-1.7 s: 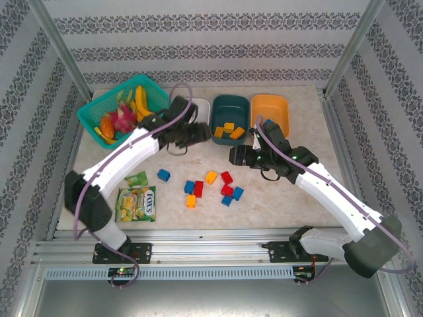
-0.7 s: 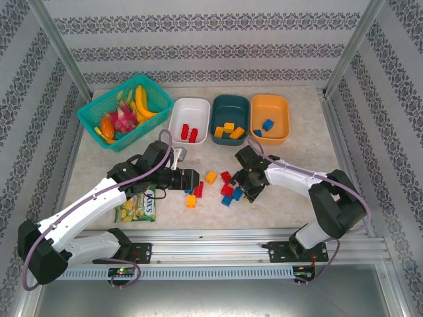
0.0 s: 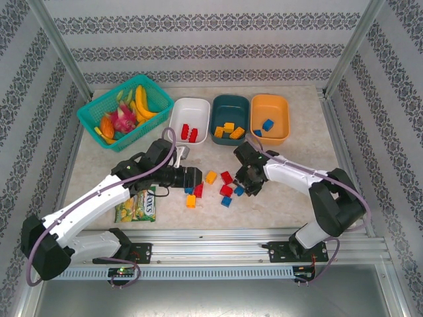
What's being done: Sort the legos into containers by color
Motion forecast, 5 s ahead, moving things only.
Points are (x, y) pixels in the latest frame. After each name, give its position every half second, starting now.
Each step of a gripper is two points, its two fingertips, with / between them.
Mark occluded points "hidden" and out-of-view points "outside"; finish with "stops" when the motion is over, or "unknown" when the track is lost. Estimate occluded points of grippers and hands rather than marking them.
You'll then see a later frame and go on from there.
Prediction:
blue lego brick: (239, 190) (270, 136) (275, 132) (275, 134) hidden (275, 134) (275, 134) (275, 134) (275, 134) (275, 134) hidden
red lego brick: (227, 178) (227, 178) (227, 178) (227, 178) (227, 178) (227, 178) (227, 178) (227, 178) (228, 177) (223, 165) (208, 135)
robot's left gripper: (188, 179)/(202, 179) (221, 127)/(235, 125) (238, 112)/(251, 108) (231, 119)/(245, 115) (200, 138)/(216, 135) (197, 170)/(213, 170) (219, 179)/(234, 175) (222, 181)/(235, 176) (223, 181)/(232, 178) (225, 175)/(232, 173) (197, 128)/(204, 125)
robot's right gripper: (239, 186)/(244, 191) (273, 122)/(279, 126) (274, 129)/(281, 131) (271, 126)/(283, 129) (257, 112)/(272, 115) (246, 175)/(261, 177) (246, 187)/(263, 189) (252, 194)/(269, 195) (252, 193)/(269, 195) (250, 190)/(267, 193) (232, 164)/(247, 168)

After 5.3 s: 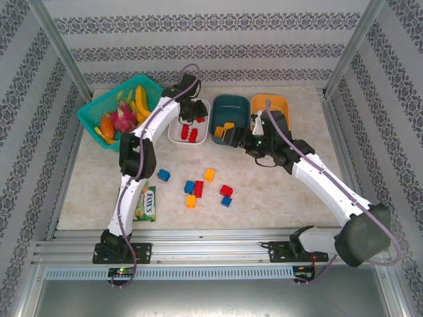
red lego brick: (200, 118) (200, 121) (200, 124) (201, 127) (201, 127) (201, 127) (201, 127) hidden (201, 127) stops
blue lego brick: (226, 201) (226, 201) (226, 201) (226, 201) hidden hidden hidden hidden hidden (273, 120) (273, 120)
robot's left gripper: (197, 118)/(203, 116) (195, 126)/(206, 122) (188, 113)/(207, 109) (173, 178)/(191, 179) (167, 184)/(183, 186) (167, 185)/(183, 187) (186, 155)/(203, 153) (214, 128)/(230, 124) (225, 117)/(241, 112) (225, 118)/(241, 113) (209, 119)/(227, 114)
robot's right gripper: (225, 138)/(240, 146) (225, 135)/(240, 143) (230, 174)/(249, 179) (220, 199)/(239, 204) (221, 200)/(234, 205) (221, 199)/(228, 202) (231, 152)/(238, 154) (264, 114)/(270, 117) (270, 112)/(275, 115) (270, 116)/(277, 121) (267, 93)/(277, 100)

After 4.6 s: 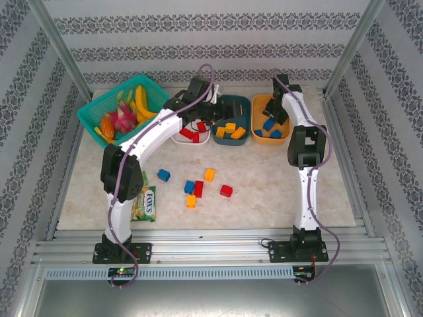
red lego brick: (226, 191) (226, 191) (226, 191) (226, 191) hidden hidden hidden hidden (189, 122) stops
robot's left gripper: (224, 119)/(240, 114) (205, 122)/(223, 117) (210, 166)/(229, 169) (219, 185)/(237, 191) (219, 190)/(232, 195) (221, 178)/(231, 181) (194, 120)/(203, 119) (187, 124)/(196, 123) (183, 122)/(196, 119) (172, 123)/(193, 118) (165, 165)/(186, 162)
robot's right gripper: (269, 116)/(278, 122) (262, 88)/(274, 95) (249, 163)/(266, 168) (249, 203)/(269, 208) (252, 207)/(270, 212) (250, 204)/(267, 209) (224, 159)/(241, 165) (217, 136)/(233, 143) (221, 141)/(237, 148) (213, 162)/(229, 165) (206, 173)/(221, 177)

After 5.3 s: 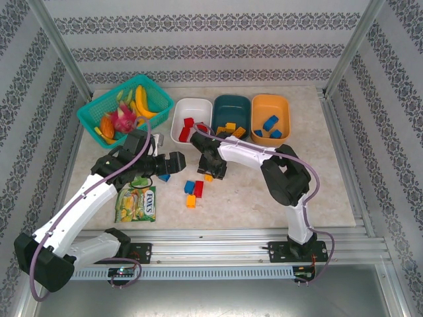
yellow lego brick: (210, 174) (213, 166) (229, 117) (229, 117) (230, 117) hidden (230, 118) stops
robot's left gripper: (162, 166)/(184, 163) (165, 166)/(185, 162) (183, 136)/(203, 132) (188, 128)/(208, 122) (182, 134)/(202, 128) (169, 155)/(189, 150) (173, 192)/(194, 192) (179, 197)/(198, 198) (182, 201)/(200, 202) (190, 194)/(207, 195) (196, 188)/(211, 191)
robot's right gripper: (205, 173)/(216, 176) (211, 164)/(217, 166) (227, 115)/(233, 116) (227, 117)/(235, 119) (225, 108)/(237, 113) (225, 104)/(239, 107) (225, 185)/(238, 184) (229, 194)/(242, 194) stops

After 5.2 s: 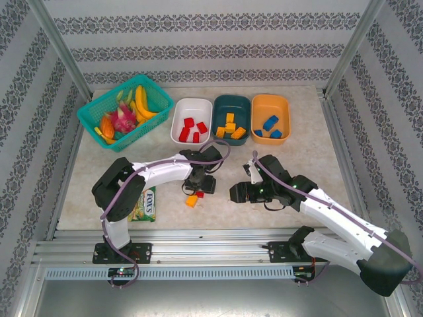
long red lego brick: (200, 190) (200, 190) (206, 170) (208, 149) (205, 135) (202, 120) (202, 118) (202, 118) (202, 118) (202, 118) hidden
robot's left gripper: (196, 188)/(209, 191) (197, 189)/(206, 192) (202, 179)/(210, 181) (192, 128)/(199, 127) (198, 111)/(204, 110) (195, 114)/(207, 111) (174, 97)/(190, 90) (127, 183)/(146, 174) (118, 204)/(137, 195) (126, 201)/(144, 195) (167, 153)/(182, 145)
robot's right gripper: (231, 195)/(243, 195) (231, 196)/(243, 195) (232, 189)/(244, 189) (225, 143)/(238, 149) (213, 122)/(230, 132) (214, 123)/(230, 133) (196, 148)/(211, 151) (161, 176)/(177, 168) (160, 180)/(171, 169) (164, 175)/(169, 171) (207, 121)/(214, 119)

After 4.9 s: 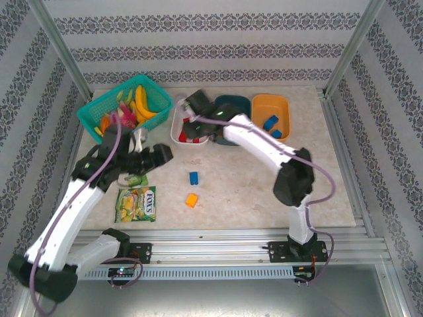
robot's left gripper: (158, 164)/(173, 156) (211, 133)/(226, 127) (230, 115)/(245, 109) (226, 123)/(242, 118) (194, 152)/(211, 150) (180, 194)/(198, 200) (180, 201)/(195, 207) (188, 200)/(195, 204) (208, 164)/(215, 166) (227, 132)/(234, 132) (228, 122)/(235, 121)
robot's right gripper: (189, 132)/(196, 130) (259, 108)/(266, 111) (259, 108)/(264, 111) (258, 106)/(267, 112) (242, 102)/(253, 106) (220, 191)/(231, 191) (224, 208)/(236, 207) (224, 209)/(236, 207) (232, 167)/(244, 170) (244, 135)/(255, 144) (245, 124)/(256, 134)

